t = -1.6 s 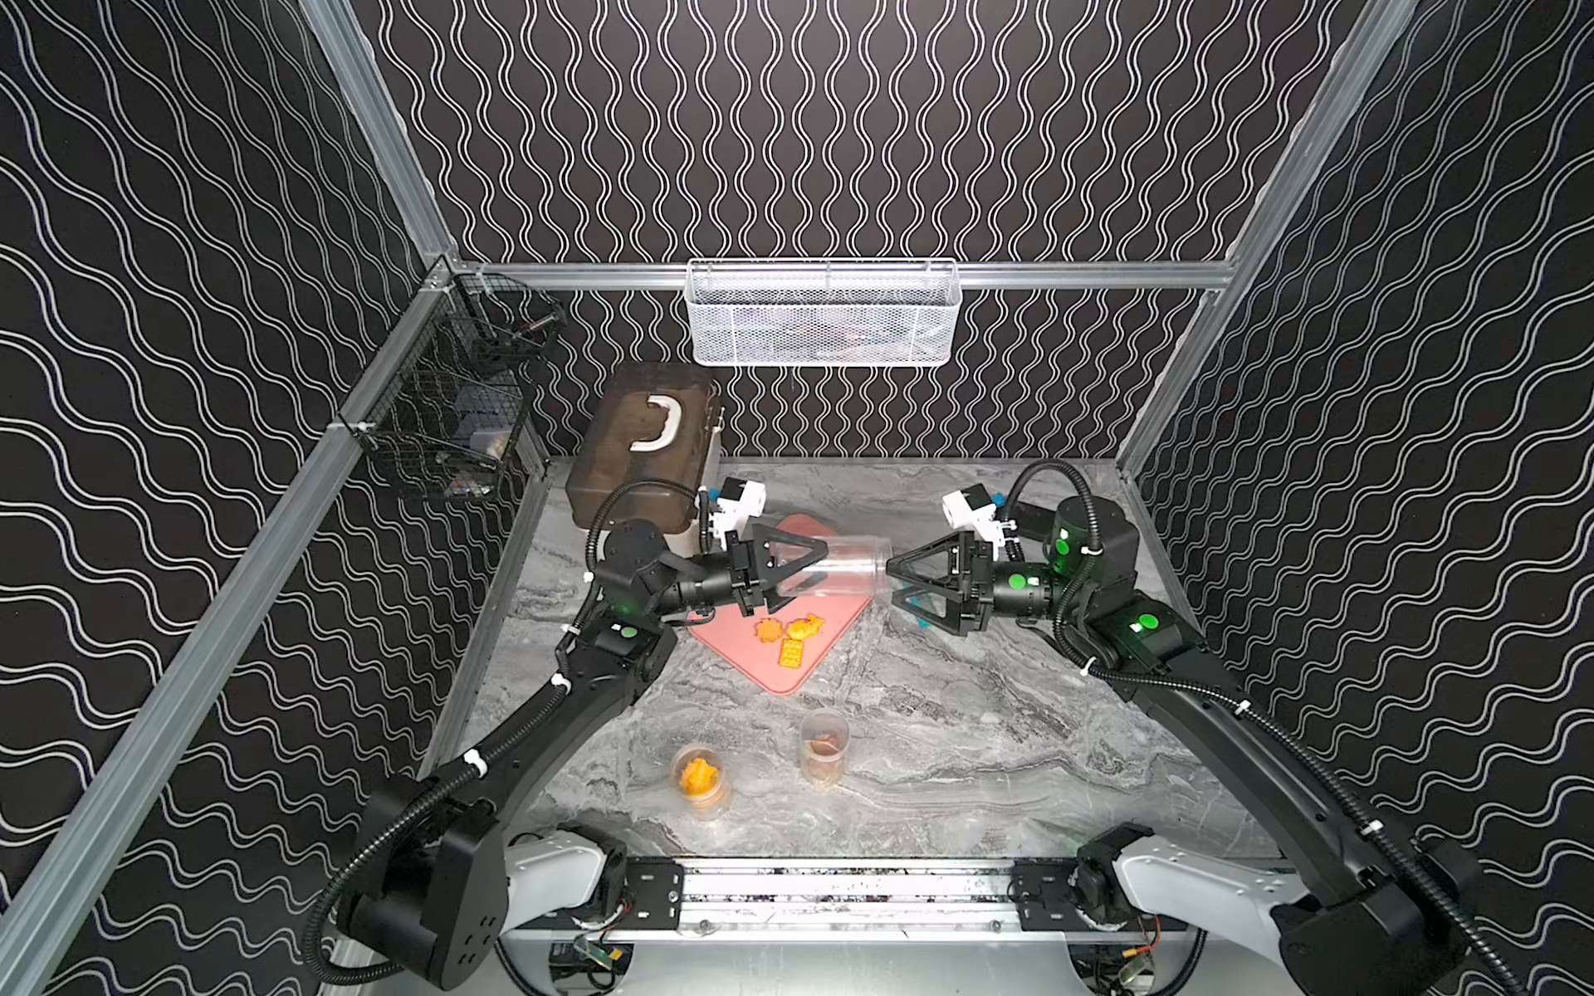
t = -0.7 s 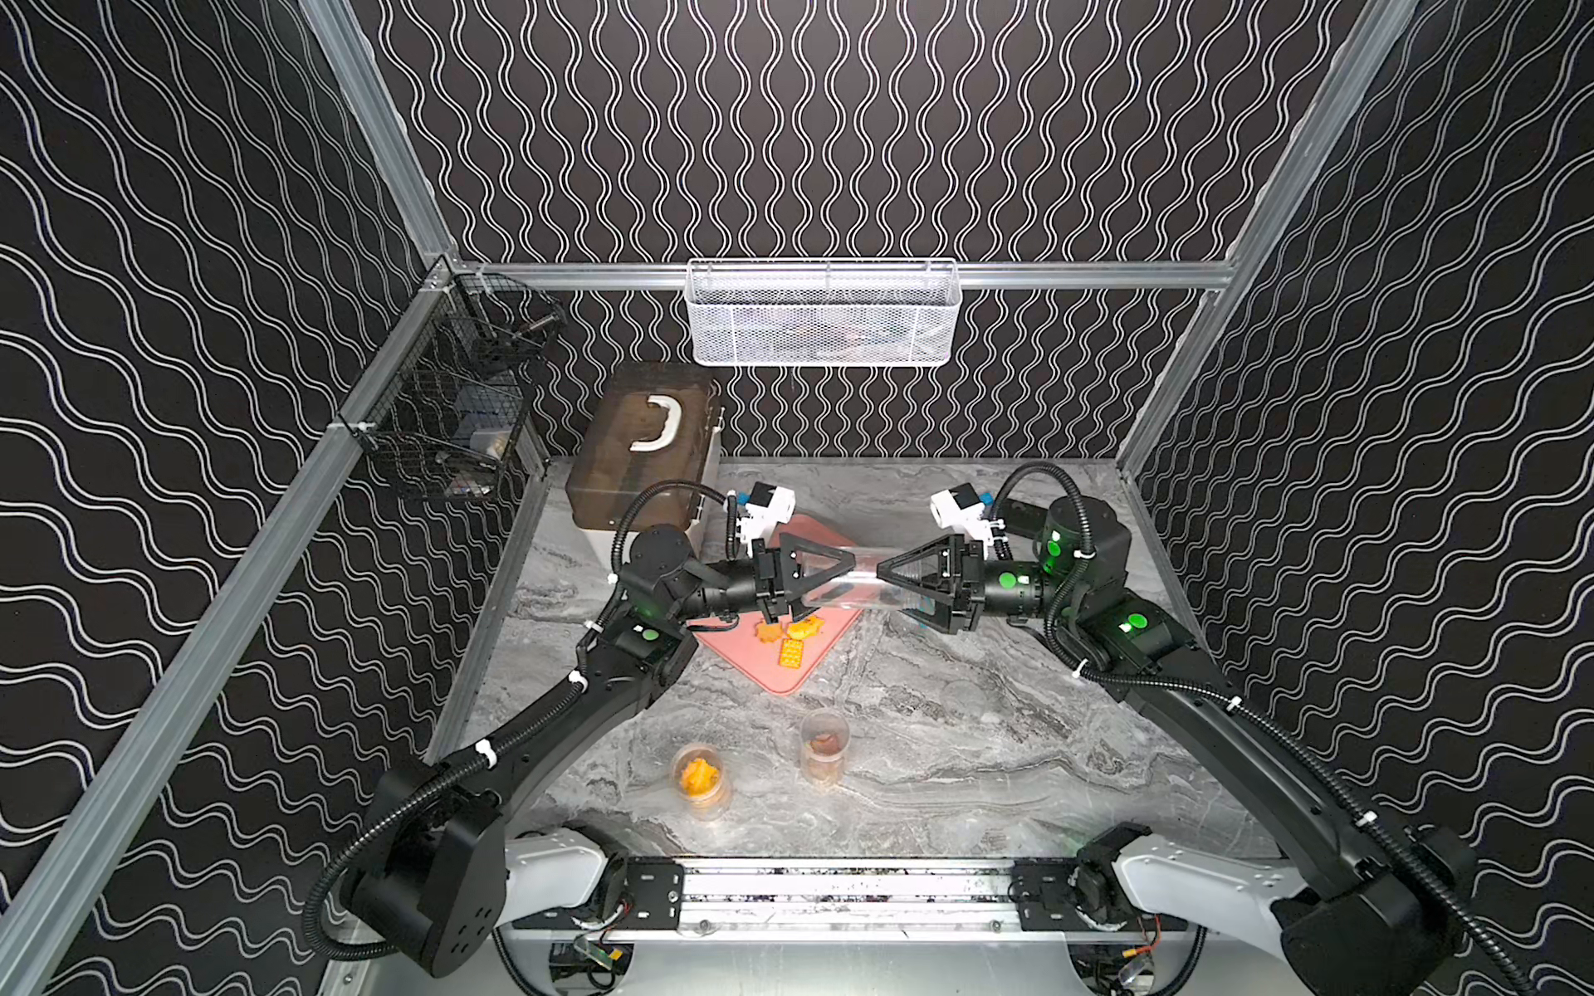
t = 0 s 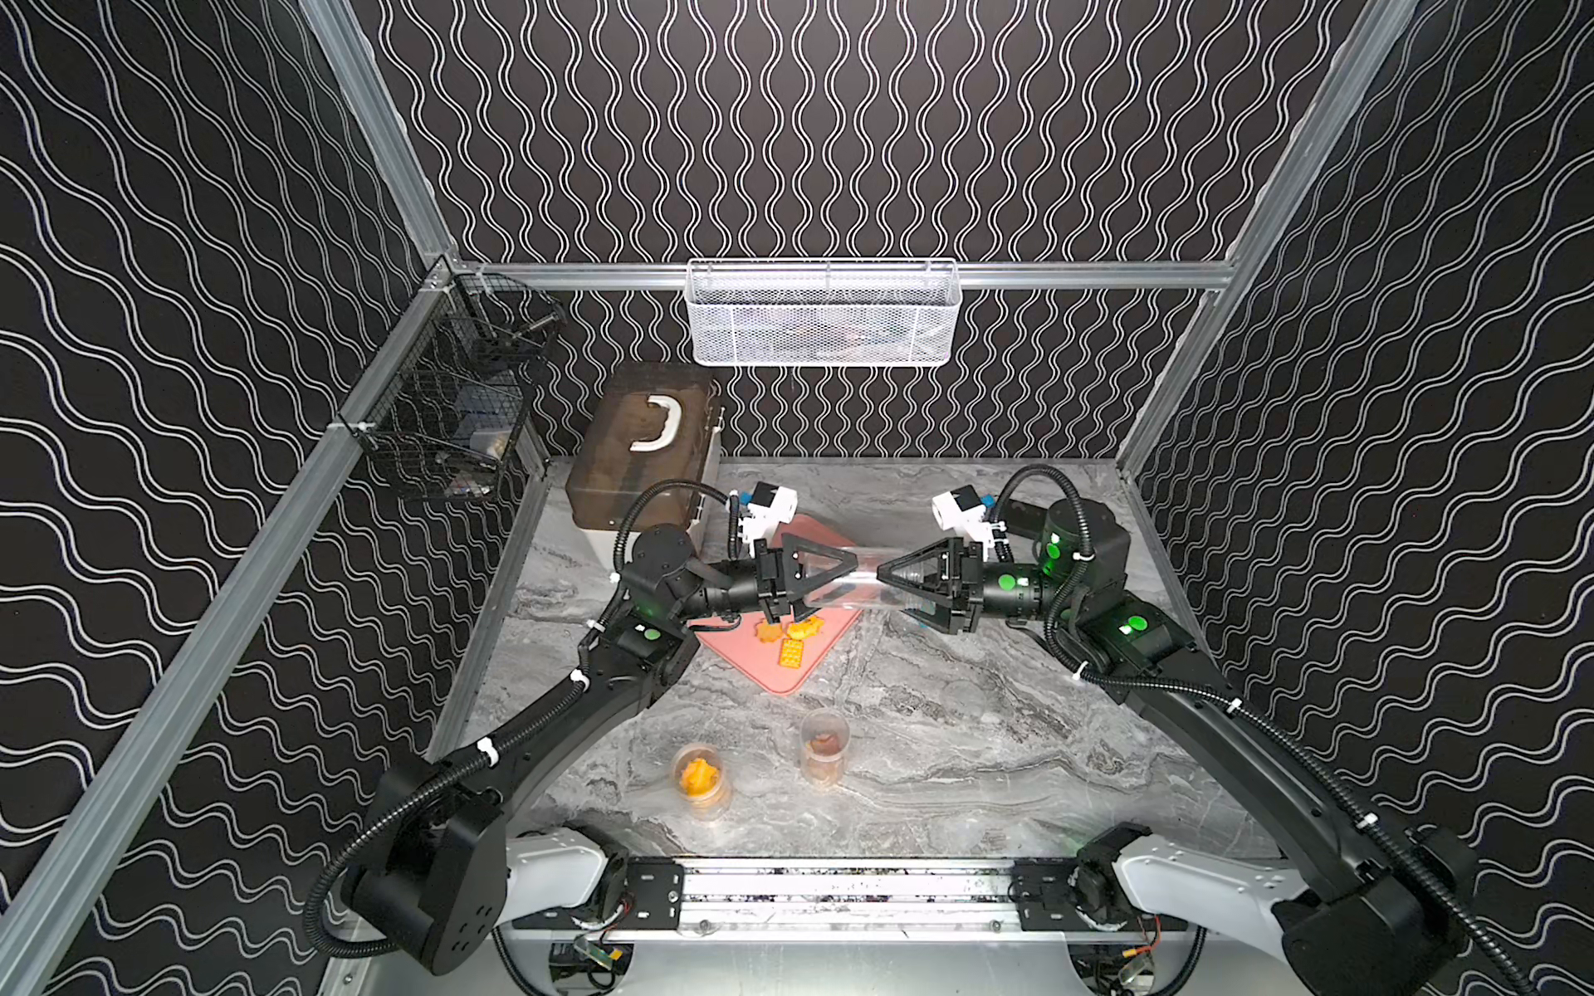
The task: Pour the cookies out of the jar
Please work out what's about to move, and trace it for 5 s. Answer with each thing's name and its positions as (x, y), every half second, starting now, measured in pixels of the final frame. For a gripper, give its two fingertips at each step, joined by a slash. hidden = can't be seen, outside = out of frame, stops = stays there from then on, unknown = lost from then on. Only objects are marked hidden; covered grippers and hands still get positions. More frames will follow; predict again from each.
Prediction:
empty clear plastic jar: (862, 573) (863, 575) (864, 577) (874, 585) (891, 597) (927, 614) (967, 616) (969, 628) stops
robot's left gripper: (854, 581)/(855, 562) (855, 581)/(857, 563) (851, 591)/(859, 562) (819, 589)/(831, 560) (738, 608)/(776, 589) (695, 638)/(748, 630) (691, 650)/(745, 645) (698, 652)/(753, 651) stops
robot's right gripper: (878, 573)/(881, 595) (879, 574)/(882, 595) (881, 576)/(885, 596) (890, 578)/(896, 597) (912, 595)/(932, 613) (933, 619)/(971, 632) (959, 613)/(1002, 618) (960, 626)/(1003, 629) (952, 631)/(1010, 634) (955, 617)/(1021, 622) (887, 640)/(949, 637)

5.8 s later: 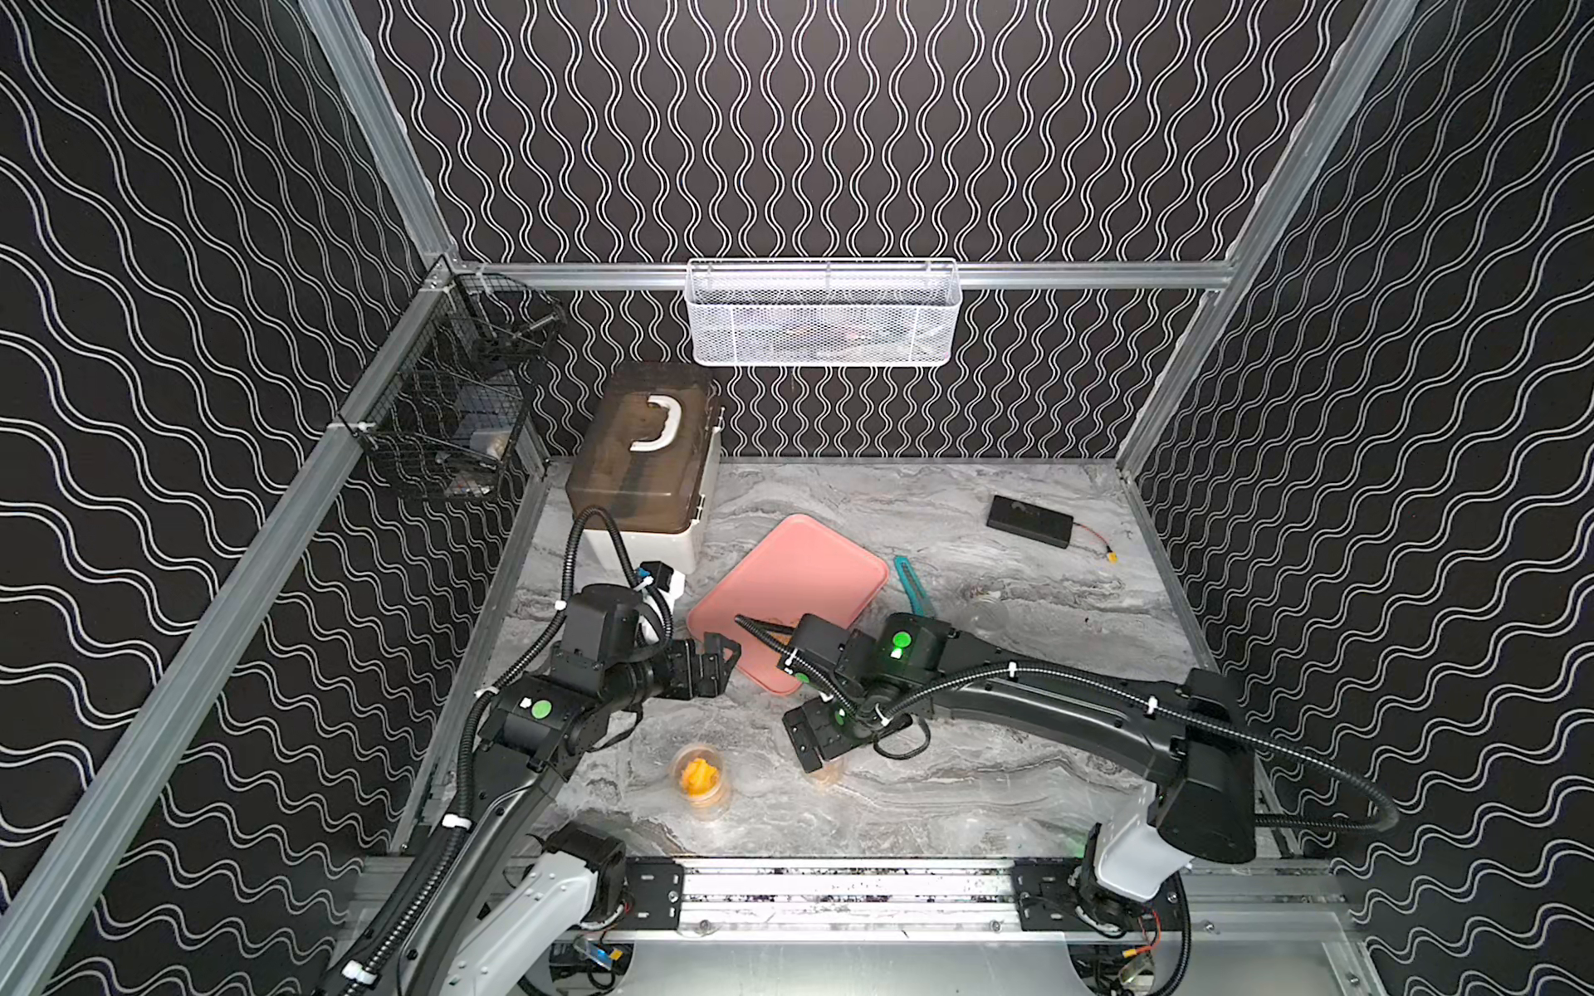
clear plastic cookie jar: (824, 747) (824, 747) (824, 747) (825, 747) (838, 739) (861, 702) (879, 638) (897, 575) (877, 573) stops
yellow and brown cookies: (824, 749) (824, 749) (824, 749) (825, 749) (838, 744) (860, 708) (876, 642) (892, 575) (869, 575) stops
robot's left gripper: (679, 647)/(740, 650) (679, 647)/(740, 651) (679, 648)/(740, 651) (679, 648)/(740, 651) (679, 648)/(740, 651) (682, 647)/(742, 651) (728, 627)/(776, 621) (788, 604)/(801, 577) (809, 594)/(808, 566) (835, 598)/(834, 570) (858, 605)/(857, 576)
robot's right gripper: (800, 753)/(863, 724) (799, 757)/(857, 728) (805, 761)/(859, 733) (808, 758)/(852, 735) (809, 752)/(851, 731) (860, 695)/(905, 686) (916, 605)/(956, 614) (913, 567)/(938, 584) (895, 564)/(907, 587) (889, 562)/(895, 585) (881, 569)/(887, 592)

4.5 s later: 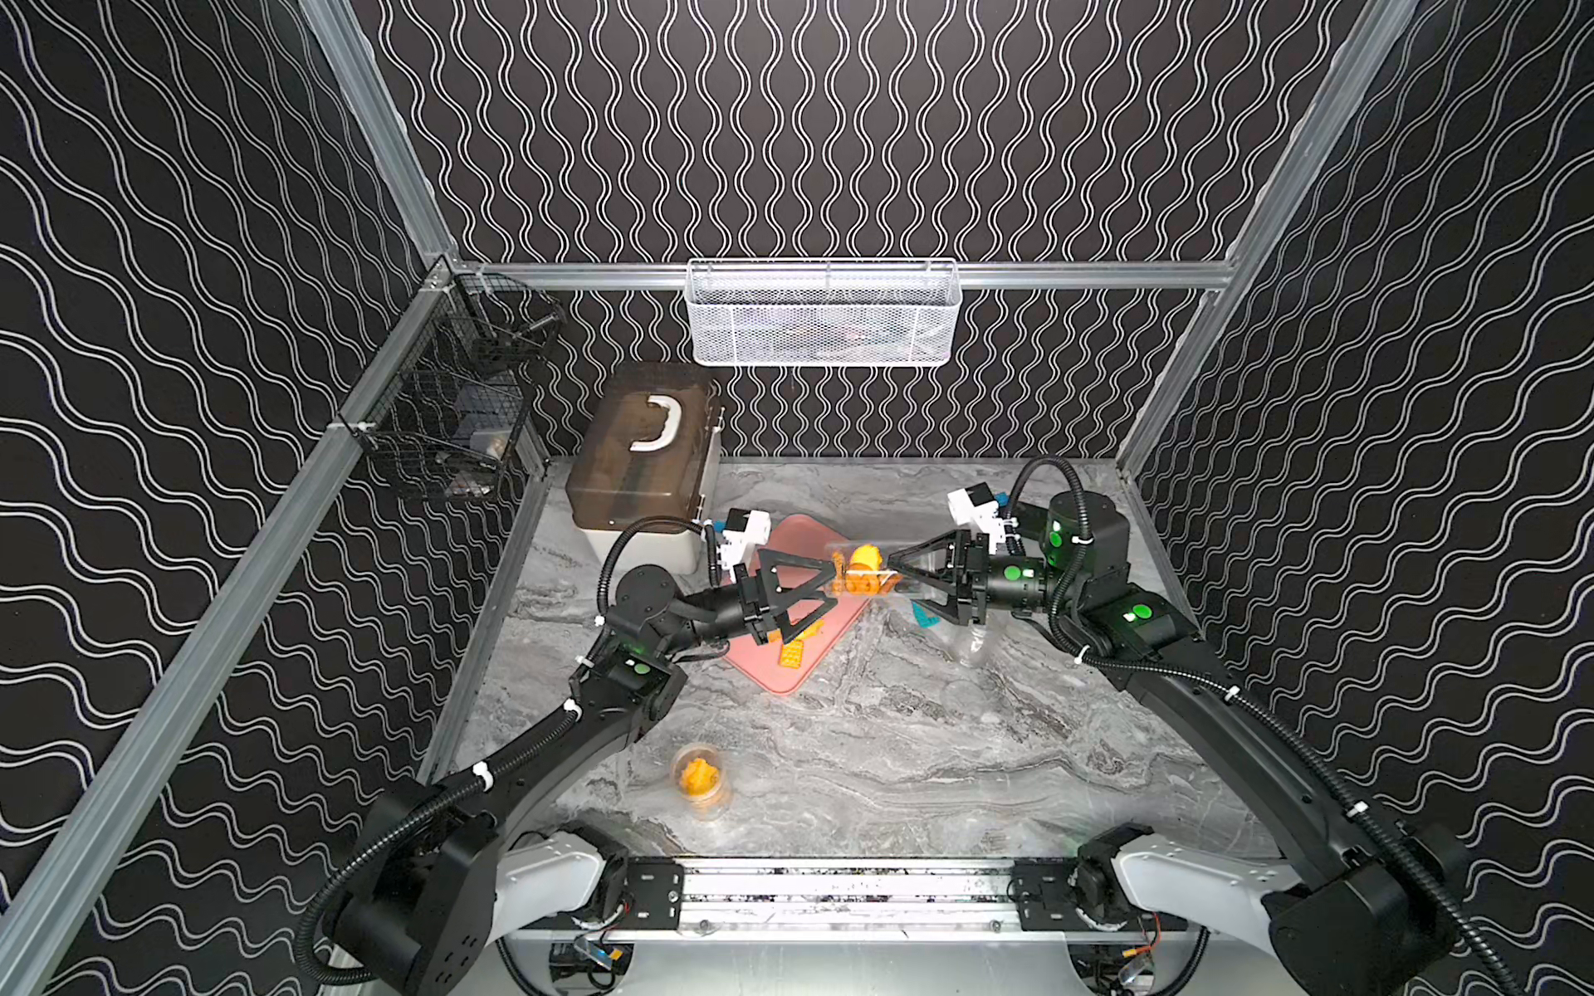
yellow and brown cookies: (862, 575) (859, 581) (859, 588) (859, 598) stops
robot's left gripper: (835, 598)/(834, 570) (858, 605)/(857, 576) (862, 609)/(862, 582) (862, 616)/(864, 591) (863, 623)/(865, 598) (864, 626)/(865, 600) (863, 625)/(866, 598) (865, 621)/(864, 592) (865, 619)/(865, 596) (863, 619)/(862, 598) (850, 612)/(848, 590)
robot's right gripper: (889, 562)/(895, 585) (881, 569)/(887, 592) (883, 580)/(888, 601) (883, 587)/(889, 606) (881, 592)/(889, 609) (880, 596)/(888, 614) (880, 596)/(889, 615) (880, 599)/(889, 616) (879, 598)/(889, 618) (878, 592)/(892, 618) (891, 582)/(901, 611)

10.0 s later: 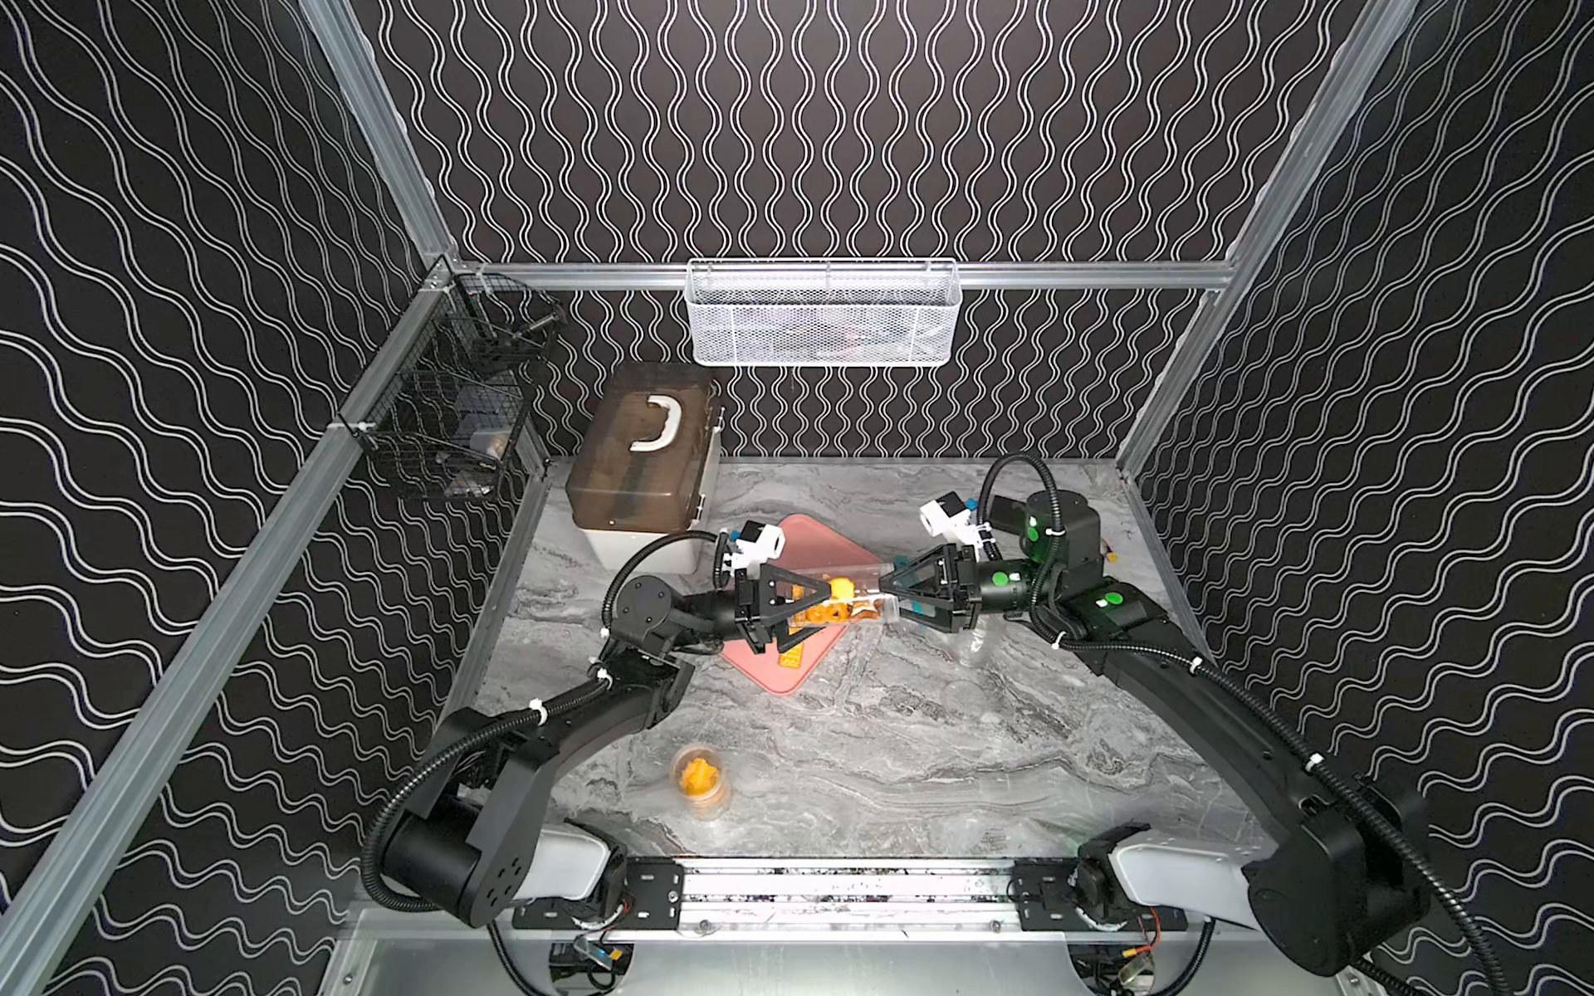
clear plastic cookie jar: (844, 595) (846, 603) (847, 610) (847, 611) (847, 615) (839, 608) (819, 595) (812, 595) stops
yellow and brown cookies: (837, 603) (839, 610) (842, 618) (842, 620) (842, 625) (834, 615) (814, 600) (807, 600) stops
robot's left gripper: (835, 613)/(829, 591) (836, 617)/(830, 595) (837, 623)/(831, 602) (836, 627)/(830, 604) (836, 632)/(829, 608) (829, 625)/(821, 602) (810, 612)/(801, 589) (803, 611)/(795, 588) stops
robot's right gripper: (880, 586)/(883, 604) (884, 593)/(887, 608) (889, 607)/(891, 611) (891, 613)/(893, 609) (894, 621)/(897, 607) (899, 621)/(908, 601) (911, 623)/(929, 613) (894, 682)/(925, 679) (889, 717)/(928, 713) (895, 733)/(936, 728) (894, 732)/(939, 726)

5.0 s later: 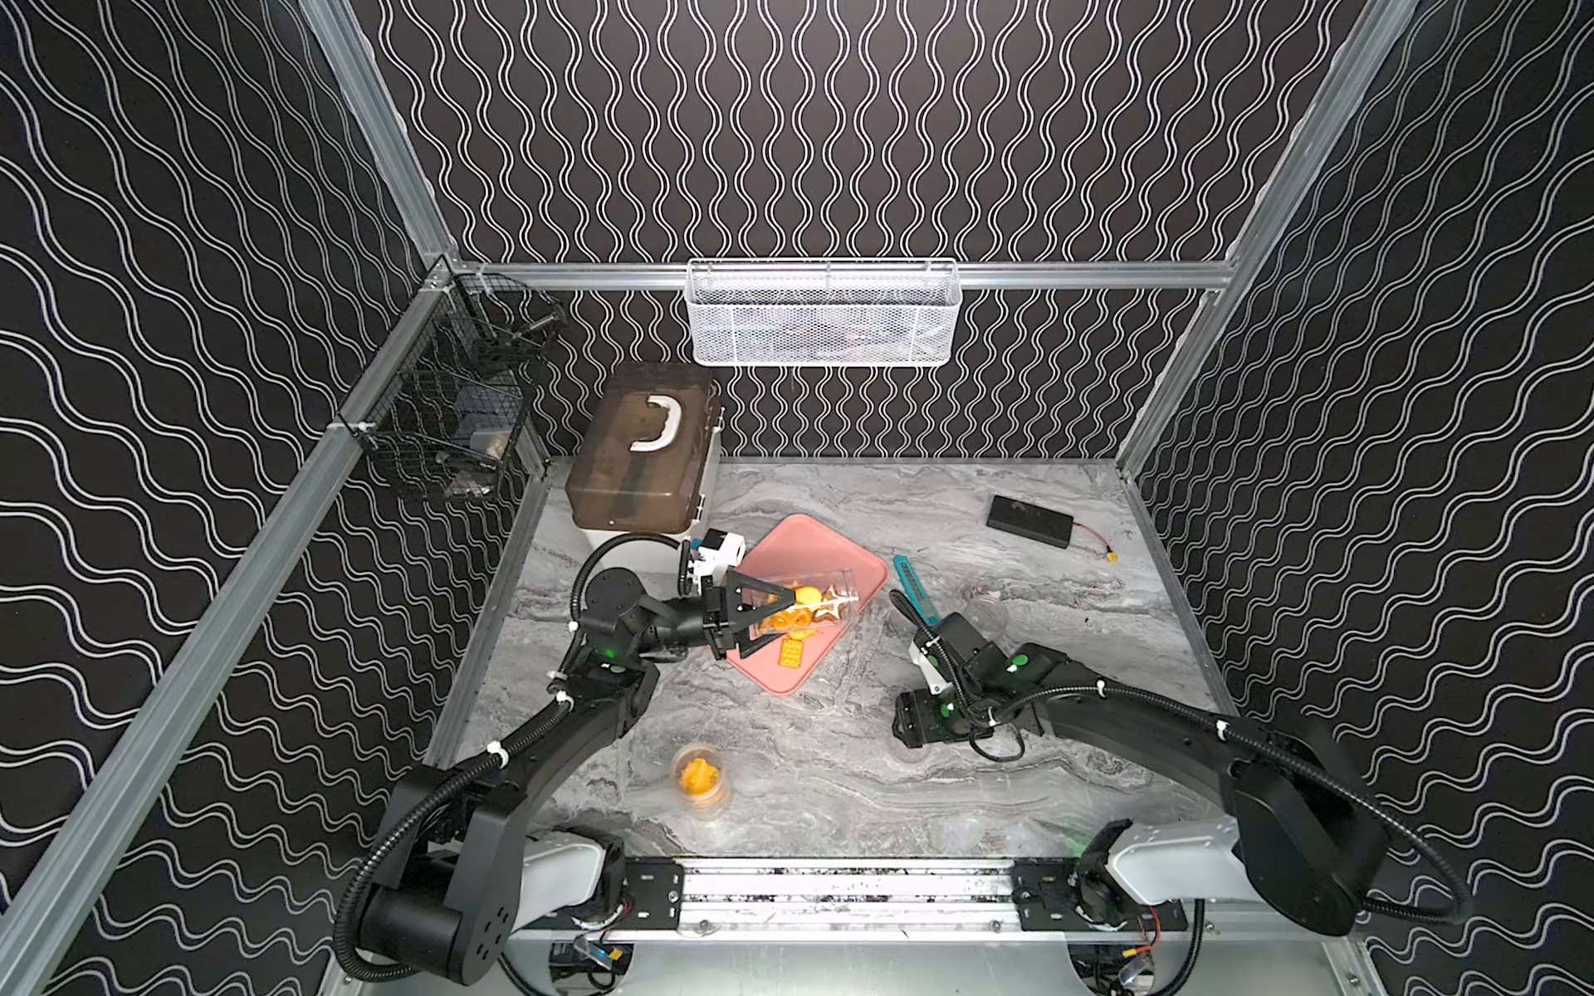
clear plastic cookie jar: (807, 603) (799, 603) (771, 593) (752, 590) (737, 590) (735, 605) (733, 603) (740, 595) (753, 592) (766, 591) (771, 593)
yellow and brown cookies: (802, 608) (796, 610) (769, 598) (750, 595) (735, 595) (735, 612) (730, 611) (735, 605) (759, 602) (817, 597) (827, 595)
robot's left gripper: (795, 619)/(793, 597) (787, 620)/(789, 599) (762, 610)/(759, 585) (737, 607)/(732, 582) (731, 607)/(732, 581) (727, 626)/(735, 600) (717, 616)/(731, 592) (719, 612)/(739, 590) (735, 600)/(762, 584) stops

